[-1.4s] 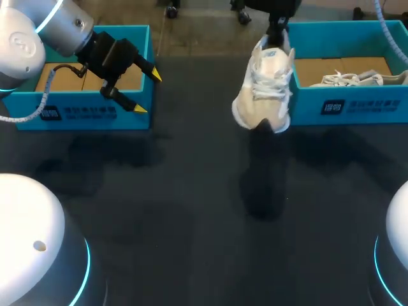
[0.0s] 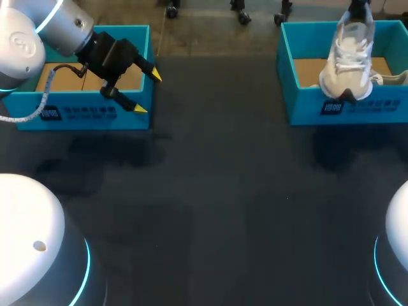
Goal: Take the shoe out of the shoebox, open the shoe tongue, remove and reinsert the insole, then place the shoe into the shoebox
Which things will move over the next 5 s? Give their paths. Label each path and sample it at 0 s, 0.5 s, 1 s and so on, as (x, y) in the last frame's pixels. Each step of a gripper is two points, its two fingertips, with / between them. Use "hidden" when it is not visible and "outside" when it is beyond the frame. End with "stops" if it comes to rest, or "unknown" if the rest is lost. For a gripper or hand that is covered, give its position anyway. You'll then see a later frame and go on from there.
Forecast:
white sneaker: (348, 59) (360, 42) (365, 39) (370, 36) (375, 32) (366, 22) (359, 17) (355, 20) (354, 26) (353, 35) (351, 47)
robot's right gripper: (361, 22)/(362, 19) (375, 8)/(377, 4) (379, 1)/outside (384, 0)/outside outside outside outside outside outside (406, 28)/outside (400, 40)/(404, 39)

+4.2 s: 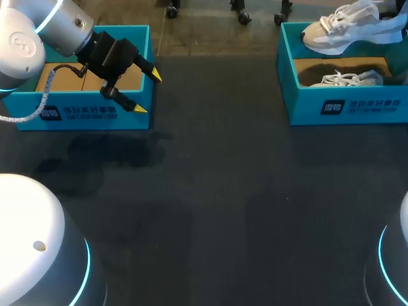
white sneaker: (354, 28) (352, 40) (350, 50) (348, 57) (348, 60) stops
robot's left gripper: (158, 83)/(145, 111) (158, 83)/(145, 111) (158, 83)/(145, 111) (158, 83)/(145, 111) (158, 83)/(145, 111) (158, 83)/(145, 111) (158, 83)/(145, 111) (161, 74)/(158, 100) (151, 64)/(160, 86) (142, 64)/(163, 77) (131, 71)/(160, 75)
robot's right gripper: (407, 18)/outside (402, 33)/(406, 32) (398, 43)/(402, 43) (394, 54)/(398, 54) (392, 59)/(396, 59) (388, 57)/(401, 56) (377, 53)/(406, 52) (378, 48)/outside (379, 45)/outside (377, 44)/outside (373, 51)/outside

